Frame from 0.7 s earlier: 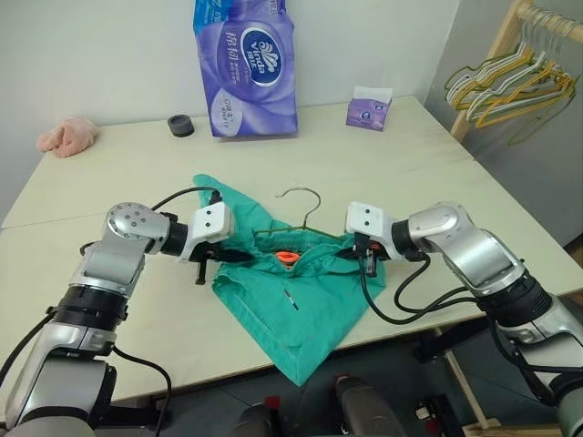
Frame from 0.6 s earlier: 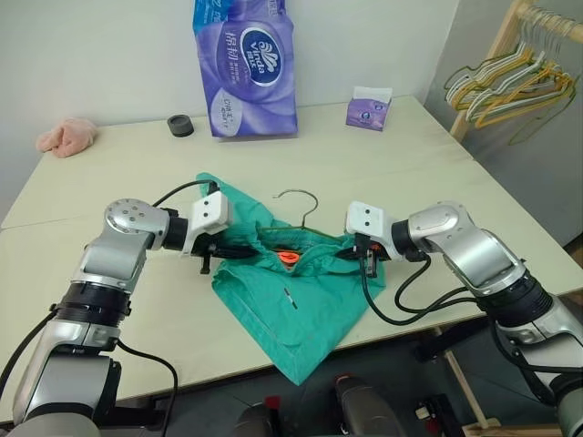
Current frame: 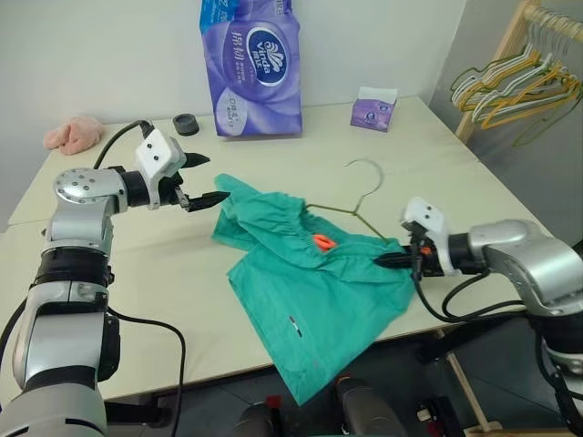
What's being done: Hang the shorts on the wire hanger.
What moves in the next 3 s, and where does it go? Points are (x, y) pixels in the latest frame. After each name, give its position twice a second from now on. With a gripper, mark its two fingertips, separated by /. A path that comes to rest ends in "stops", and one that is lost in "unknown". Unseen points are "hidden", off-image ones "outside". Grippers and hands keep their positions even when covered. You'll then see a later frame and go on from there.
green shorts: (312, 279) (405, 275) (496, 250) (537, 236) (541, 234) (541, 231) (538, 230)
olive wire hanger: (346, 218) (483, 230) hidden hidden hidden hidden hidden
left gripper: (210, 159)/(230, 193) (311, 199)/(315, 240) (386, 187)/(389, 238) (429, 143)/(441, 202) (448, 115)/(466, 171) (431, 118)/(451, 168) (382, 136)/(402, 182)
right gripper: (373, 259)/(373, 262) (482, 278)/(482, 281) outside outside outside outside outside

